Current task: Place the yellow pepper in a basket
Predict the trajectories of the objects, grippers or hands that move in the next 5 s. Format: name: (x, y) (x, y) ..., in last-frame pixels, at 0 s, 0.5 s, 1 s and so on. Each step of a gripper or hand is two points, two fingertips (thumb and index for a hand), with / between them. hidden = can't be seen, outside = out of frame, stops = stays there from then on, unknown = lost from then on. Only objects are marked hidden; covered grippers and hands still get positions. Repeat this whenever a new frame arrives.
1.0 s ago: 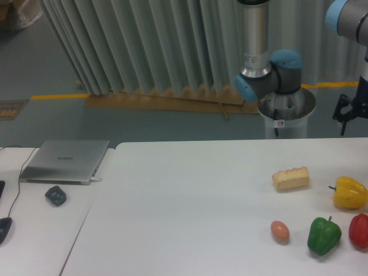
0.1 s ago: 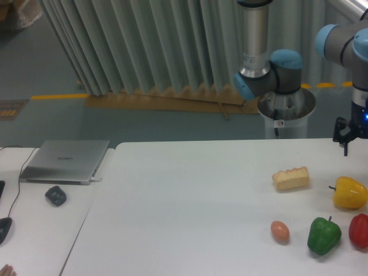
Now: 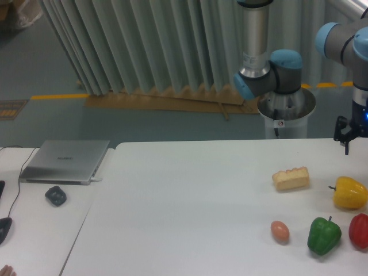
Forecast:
human hand: (0, 275)/(6, 266) (16, 275)/(27, 270) (28, 275)/(34, 273) (28, 275)/(34, 273) (28, 275)/(34, 273) (27, 275)/(35, 272) (26, 275)/(38, 270) (25, 275)/(39, 269) (25, 275)/(38, 269) (21, 275)/(36, 268) (16, 275)/(33, 266)
gripper: outside/(357, 150) outside/(364, 151) outside/(359, 151) outside/(357, 153) outside/(356, 153) outside/(354, 153) outside/(349, 164) outside/(344, 167) outside/(363, 153) outside/(366, 163) outside/(355, 173)

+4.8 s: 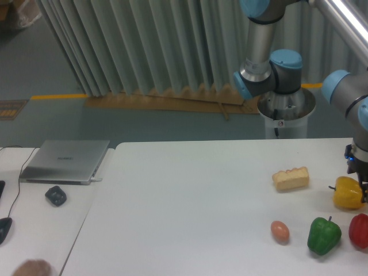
gripper: outside/(357, 175) outside/(354, 172) (363, 198)/(349, 172) (359, 194)/(351, 179) (359, 186)/(351, 172) outside outside outside outside outside outside

